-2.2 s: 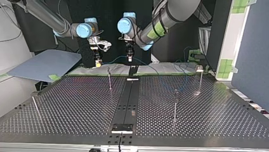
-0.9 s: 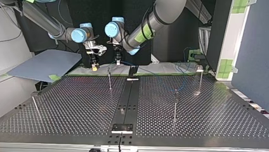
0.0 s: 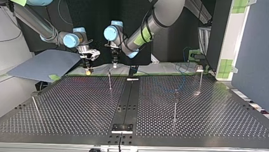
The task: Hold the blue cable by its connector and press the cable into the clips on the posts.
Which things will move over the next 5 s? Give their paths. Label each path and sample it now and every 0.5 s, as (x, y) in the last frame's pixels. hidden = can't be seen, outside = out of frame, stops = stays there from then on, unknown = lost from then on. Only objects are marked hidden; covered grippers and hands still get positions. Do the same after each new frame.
blue cable: (154, 79) (153, 80) (153, 80) (152, 81) (151, 83) (152, 87) (152, 91) (153, 93) (152, 93) (151, 92) (150, 89)
robot's left gripper: (115, 67) (114, 68) (112, 69) (114, 72) (116, 77) (119, 80) (122, 85) (122, 86) (123, 85) (122, 83) (119, 79)
robot's right gripper: (90, 71) (88, 74) (87, 74) (87, 75) (87, 75) (88, 76) (86, 78) stops

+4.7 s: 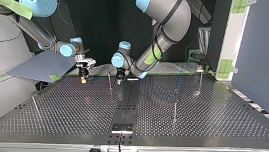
blue cable: (150, 91) (150, 88) (149, 86) (148, 84) stops
robot's left gripper: (120, 82) (118, 78) (117, 77) (115, 71) (114, 65) (112, 66) (111, 66) (111, 66) (107, 65) (109, 65) (115, 66)

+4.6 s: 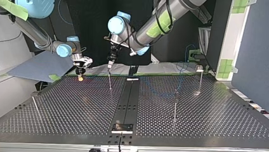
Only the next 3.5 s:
robot's left gripper: (111, 65) (115, 66) (121, 63) (127, 56) (130, 50) (136, 44) stops
robot's right gripper: (83, 77) (83, 77) (82, 76) (79, 78) (74, 83) (69, 88) stops

